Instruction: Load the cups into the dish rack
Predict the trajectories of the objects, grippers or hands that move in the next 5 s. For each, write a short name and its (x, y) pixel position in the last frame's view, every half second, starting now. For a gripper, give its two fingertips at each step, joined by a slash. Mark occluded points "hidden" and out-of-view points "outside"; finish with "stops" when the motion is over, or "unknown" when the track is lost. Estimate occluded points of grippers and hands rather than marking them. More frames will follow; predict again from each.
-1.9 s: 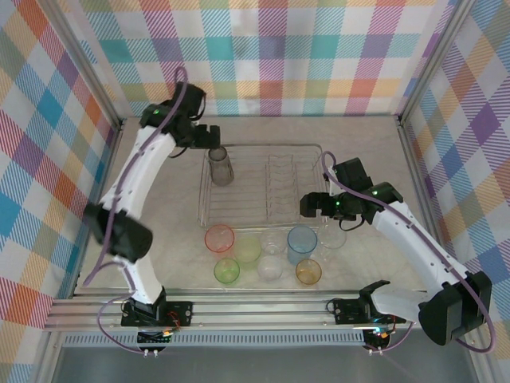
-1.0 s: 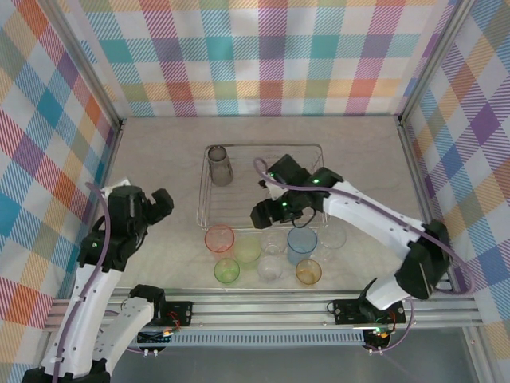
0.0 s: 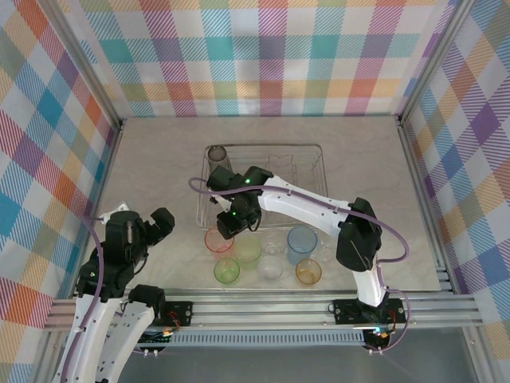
pink translucent cup: (221, 243) (222, 241) (223, 239) (236, 211) (258, 169) (251, 167) (246, 171) (241, 176) (231, 175) (221, 175) (221, 185)
robot's left gripper: (140, 233)/(165, 215) (143, 235)/(167, 217) (143, 235)/(167, 216) (160, 218)/(181, 205) (199, 189)/(211, 185) (225, 184)/(235, 185) (235, 180)/(242, 184) (239, 185)/(246, 188) (212, 181)/(227, 181) (198, 180)/(219, 179) (206, 185)/(226, 187)
robot's right gripper: (228, 234)/(237, 228) (230, 233)/(235, 229) (232, 229)/(232, 229) (259, 200)/(259, 200) (281, 168)/(281, 168) (276, 166)/(276, 166) (269, 174)/(269, 174) (268, 173)/(269, 176) (283, 172)/(301, 178) (315, 191)/(342, 194) (317, 193)/(345, 196)

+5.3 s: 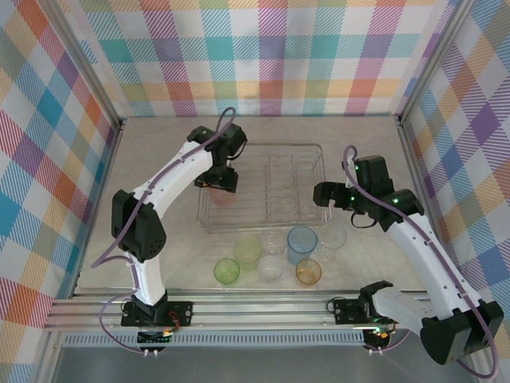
tall clear cup: (329, 240) (329, 240) (329, 240) (329, 240) (329, 240) (329, 240) (329, 240) (329, 239) (326, 230) (319, 209) (305, 192)
robot's left gripper: (207, 186)/(227, 190) (206, 183)/(225, 187) (205, 183)/(224, 188) (201, 180)/(228, 187) (199, 174)/(227, 180) (182, 173)/(214, 174) (186, 184)/(216, 184) (191, 188)/(220, 187) (189, 189)/(218, 189) (200, 185)/(225, 187) (224, 177)/(238, 185)
robot's right gripper: (319, 193)/(347, 196) (319, 193)/(348, 195) (322, 192)/(350, 196) (334, 196)/(362, 202) (325, 205)/(348, 209) (332, 217)/(353, 220) (341, 229)/(355, 231) (341, 231)/(348, 232) (347, 235)/(348, 235) (355, 215)/(355, 215) (317, 179)/(317, 179)

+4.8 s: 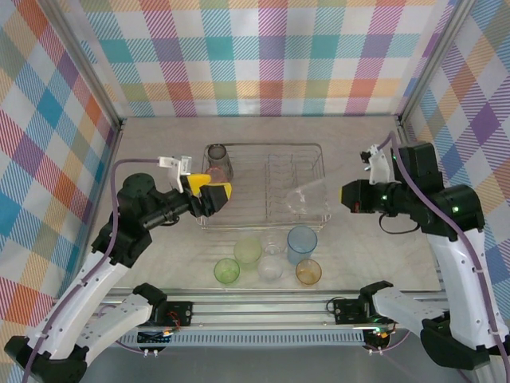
tall clear cup: (315, 197) (291, 185) (266, 174) (261, 173) (261, 176) (226, 176) (220, 194) (218, 204) (218, 208) stops
robot's left gripper: (211, 178)/(230, 185) (233, 176)/(243, 186) (243, 173)/(249, 184) (250, 177)/(254, 186) (252, 182)/(256, 187) (218, 183)/(234, 181) (209, 200)/(229, 199) (207, 207)/(227, 210) (209, 210)/(228, 215) (205, 210)/(224, 214) (197, 210)/(226, 217)
robot's right gripper: (341, 194)/(341, 194) (296, 170)/(296, 170) (286, 168)/(286, 168) (280, 172)/(280, 172) (278, 171)/(281, 177) (306, 184)/(332, 187) (323, 193)/(353, 196) (321, 195)/(351, 198) (321, 195)/(351, 198) (318, 198)/(348, 200) (319, 200)/(348, 202)

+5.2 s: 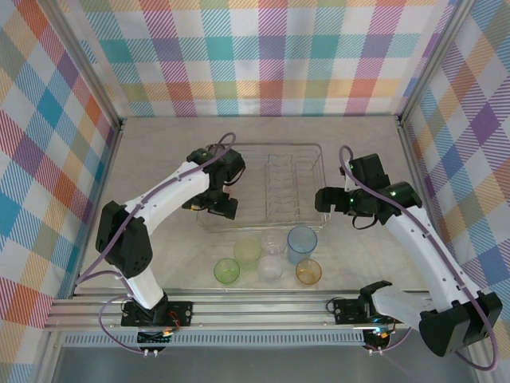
blue translucent cup: (301, 244) (301, 244) (301, 244) (302, 244) (303, 243) (305, 235) (296, 203) (280, 182) (274, 180) (270, 182) (264, 181)
robot's left gripper: (194, 209)/(224, 216) (177, 200)/(211, 202) (168, 199)/(201, 197) (169, 199)/(202, 197) (172, 200)/(204, 198) (174, 200)/(206, 199) (209, 195)/(233, 198) (245, 190)/(259, 199) (255, 186)/(264, 197) (256, 188)/(262, 195) (240, 188)/(251, 195)
robot's right gripper: (320, 202)/(348, 204) (321, 217)/(339, 219) (312, 233)/(325, 232) (311, 237)/(319, 236) (311, 234)/(315, 234) (322, 232)/(323, 232) (323, 200)/(323, 200) (303, 175)/(303, 175) (293, 181)/(293, 181) (291, 181)/(291, 182) (292, 186)/(305, 193)

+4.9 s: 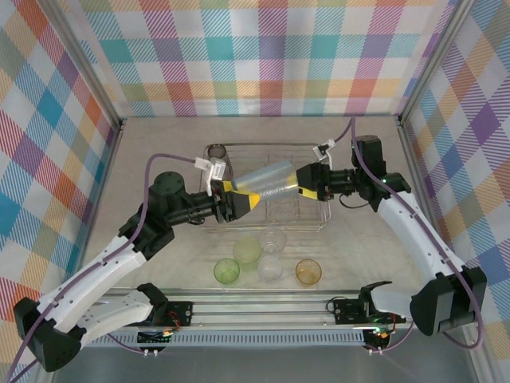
blue translucent cup: (265, 183) (260, 174) (254, 164) (254, 165) (251, 169) (249, 170) stops
robot's left gripper: (248, 189)/(257, 197) (226, 169)/(246, 173) (240, 162)/(259, 168) (238, 163)/(256, 170) (238, 168)/(255, 175) (233, 166)/(254, 174) (232, 159)/(258, 169) (225, 151)/(253, 161) (196, 168)/(228, 171) (170, 210)/(199, 205) (165, 216)/(193, 210)
robot's right gripper: (288, 182)/(296, 189) (326, 210)/(354, 216) (325, 218)/(354, 224) (327, 218)/(351, 223) (326, 218)/(350, 223) (325, 220)/(349, 225) (325, 222)/(349, 227) (323, 225)/(347, 229) (301, 236)/(319, 234) (261, 244)/(276, 240) (252, 246)/(264, 242)

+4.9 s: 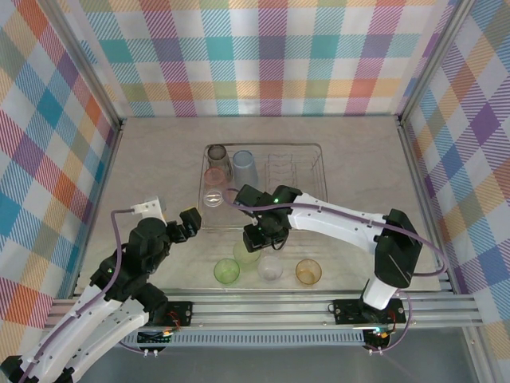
pale green frosted cup: (248, 252) (245, 252) (248, 248) (252, 229) (284, 184) (269, 180) (261, 185) (263, 186) (262, 187) (260, 189) (257, 186)
robot's left gripper: (165, 215)/(194, 209) (163, 218)/(191, 211) (162, 218)/(190, 210) (163, 218)/(190, 210) (219, 201)/(236, 205) (245, 186)/(253, 196) (256, 190)/(260, 203) (259, 192)/(263, 201) (258, 190)/(264, 203) stops
robot's right gripper: (253, 247)/(265, 243) (252, 246)/(257, 244) (259, 241)/(261, 240) (267, 222)/(267, 222) (303, 186)/(303, 186) (293, 180)/(293, 180) (284, 184)/(284, 184) (282, 186)/(282, 186) (281, 188)/(281, 188) stops

